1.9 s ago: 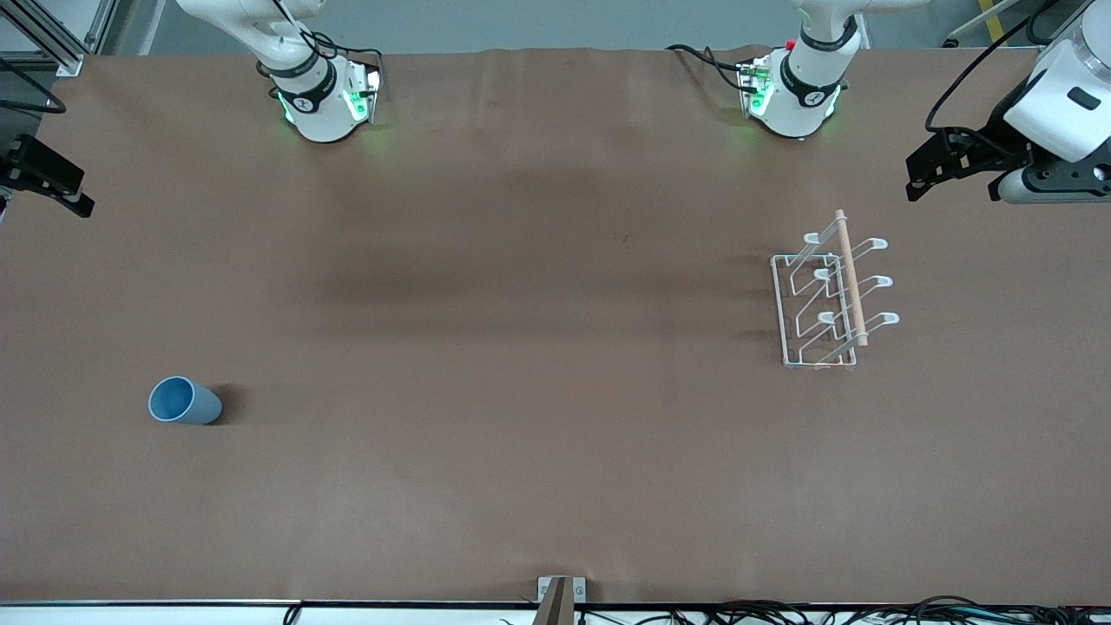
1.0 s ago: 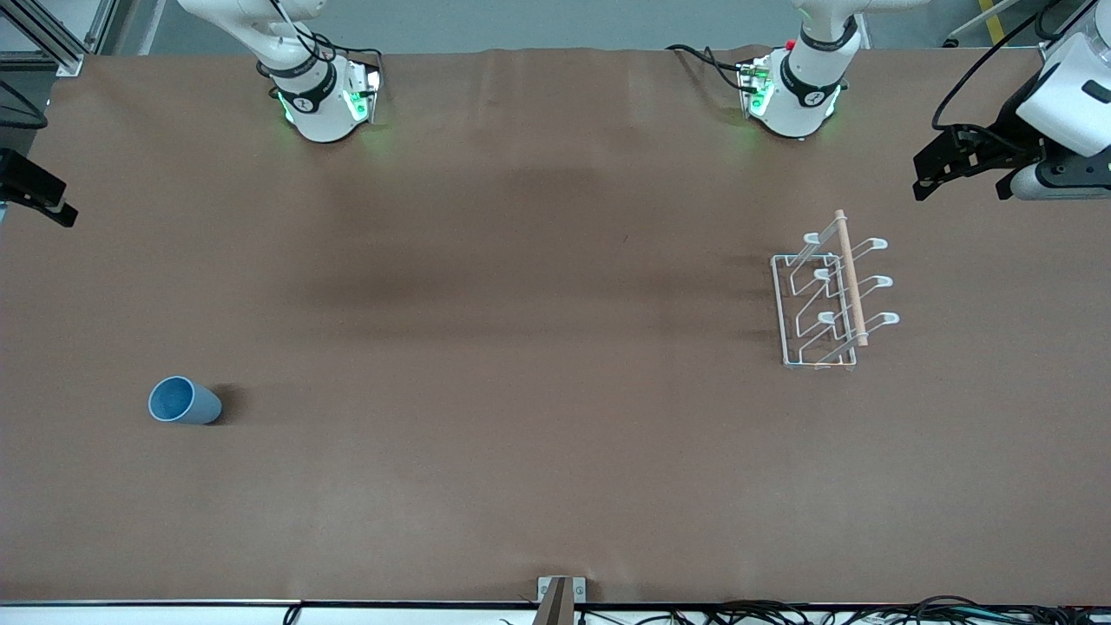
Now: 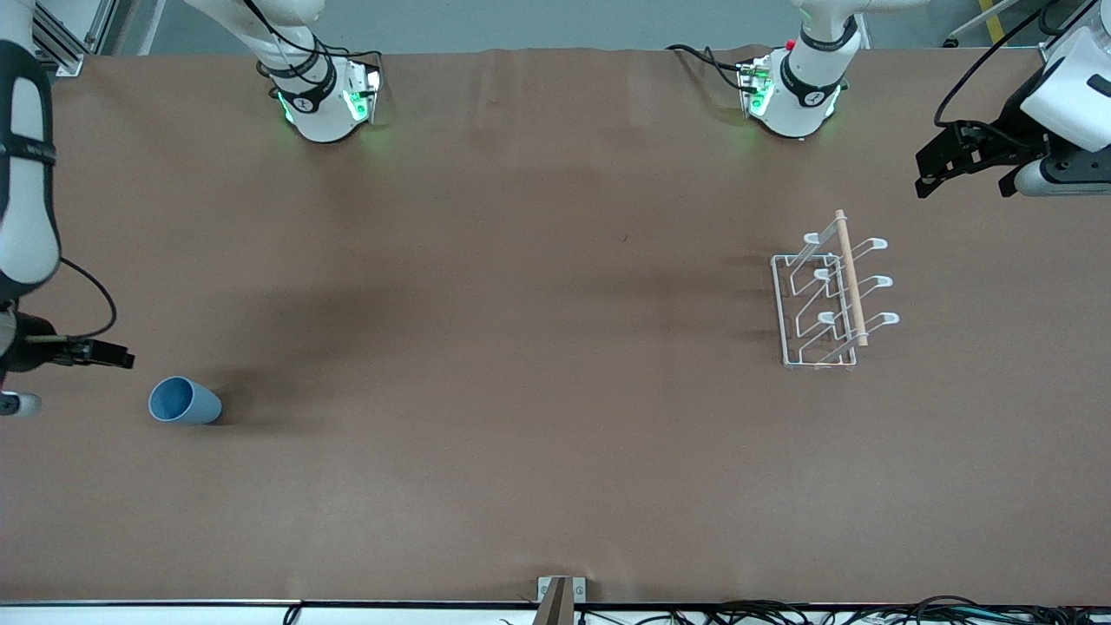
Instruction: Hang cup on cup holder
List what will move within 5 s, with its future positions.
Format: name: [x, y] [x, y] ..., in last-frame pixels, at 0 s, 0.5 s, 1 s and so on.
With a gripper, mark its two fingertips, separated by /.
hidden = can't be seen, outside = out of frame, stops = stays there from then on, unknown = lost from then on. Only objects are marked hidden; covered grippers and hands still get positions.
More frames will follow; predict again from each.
blue cup: [184, 401] [184, 401] [184, 401] [183, 400] [180, 394] [230, 362] [324, 320] [404, 283] [453, 254] [473, 235] [485, 224]
robot's left gripper: [922, 192]/[999, 191] [921, 192]/[997, 191] [921, 192]/[998, 191] [919, 192]/[996, 191] [915, 192]/[992, 191] [903, 188]/[979, 191] [795, 178]/[866, 196] [671, 125]/[738, 161] [575, 110]/[623, 165] [530, 129]/[563, 185] [502, 168]/[528, 226]
robot's right gripper: [70, 357]/[124, 360] [111, 381]/[156, 383] [136, 391]/[173, 394] [156, 404]/[167, 405] [157, 399]/[159, 399] [197, 362]/[200, 362] [309, 324]/[310, 324] [397, 288]/[398, 288] [443, 260]/[444, 259] [461, 245]/[462, 244] [476, 234]/[476, 232]

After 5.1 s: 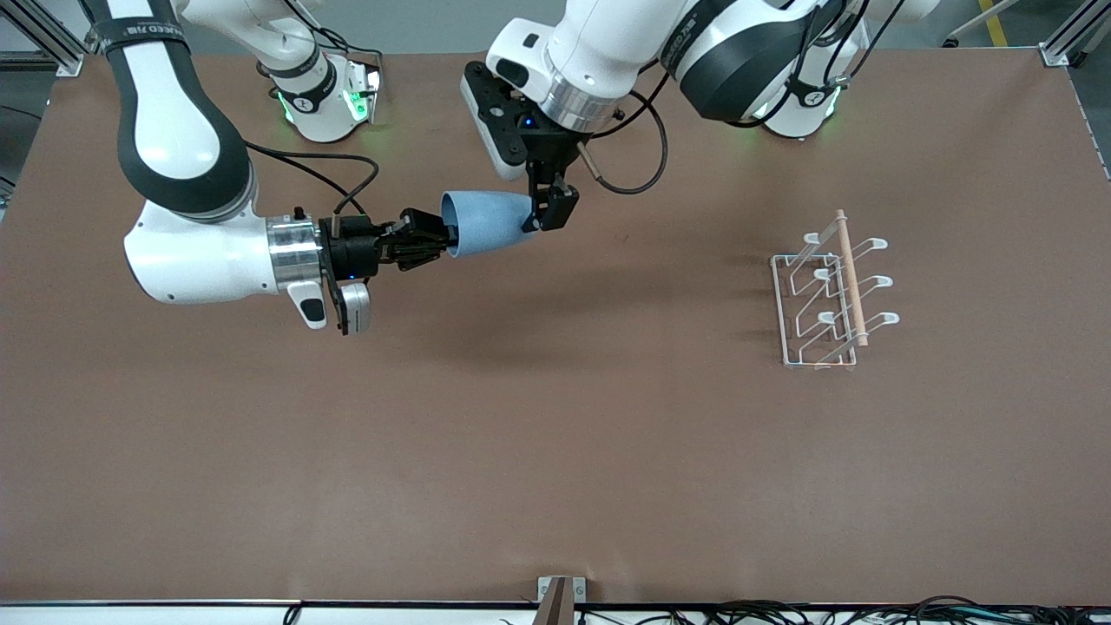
blue cup: [486, 222] [486, 222] [486, 222] [489, 227] [498, 240] [562, 260] [669, 293] [786, 309] [846, 302] stops
robot's left gripper: [501, 171]/[526, 228] [491, 186]/[513, 242] [483, 205]/[500, 258] [484, 217]/[497, 260] [493, 230]/[505, 273] [560, 251]/[571, 291] [672, 278]/[683, 318] [800, 289]/[815, 332] [869, 284]/[879, 327] stops
robot's right gripper: [476, 234]/[476, 232] [475, 235]/[475, 233] [475, 235]/[476, 233] [474, 237]/[475, 235] [439, 263]/[455, 240] [293, 321]/[332, 297] [148, 333]/[205, 311] [51, 285]/[130, 266] [32, 213]/[115, 227] [38, 199]/[111, 211] [35, 213]/[107, 222]

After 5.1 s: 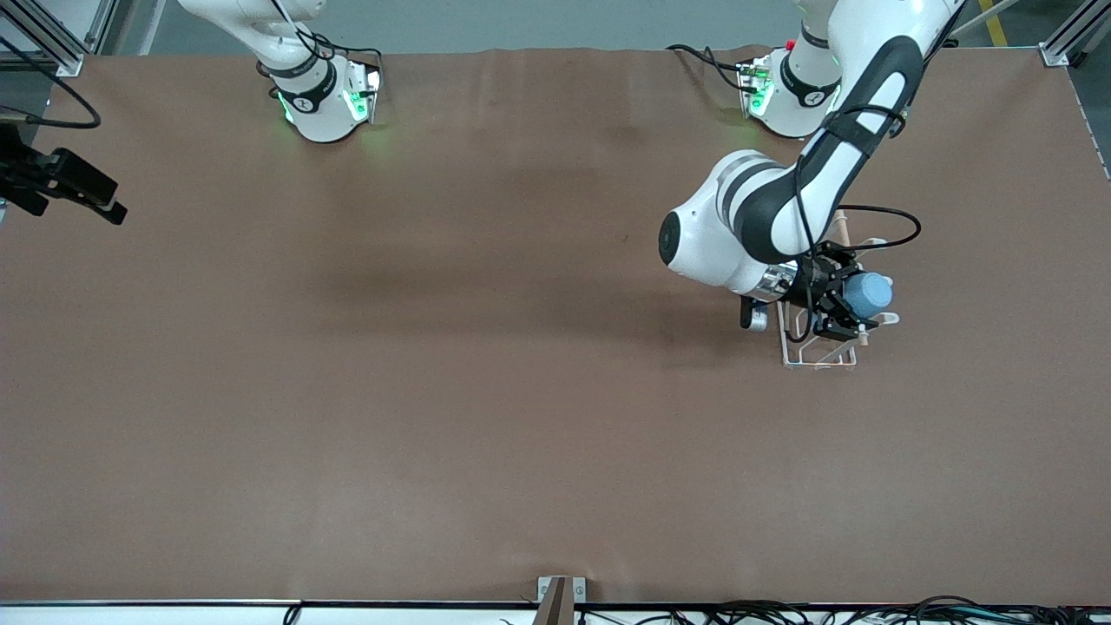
blue cup: [851, 302] [844, 309] [838, 312] hidden [805, 326] stops
robot's left gripper: [875, 283]/[877, 324] [867, 292]/[869, 333] [862, 294]/[863, 334] [858, 288]/[863, 337] [882, 288]/[908, 339] [856, 281]/[914, 321] [817, 258]/[893, 273] [836, 239]/[922, 246] [862, 205]/[949, 210] [899, 193]/[980, 191] [914, 192]/[991, 187]

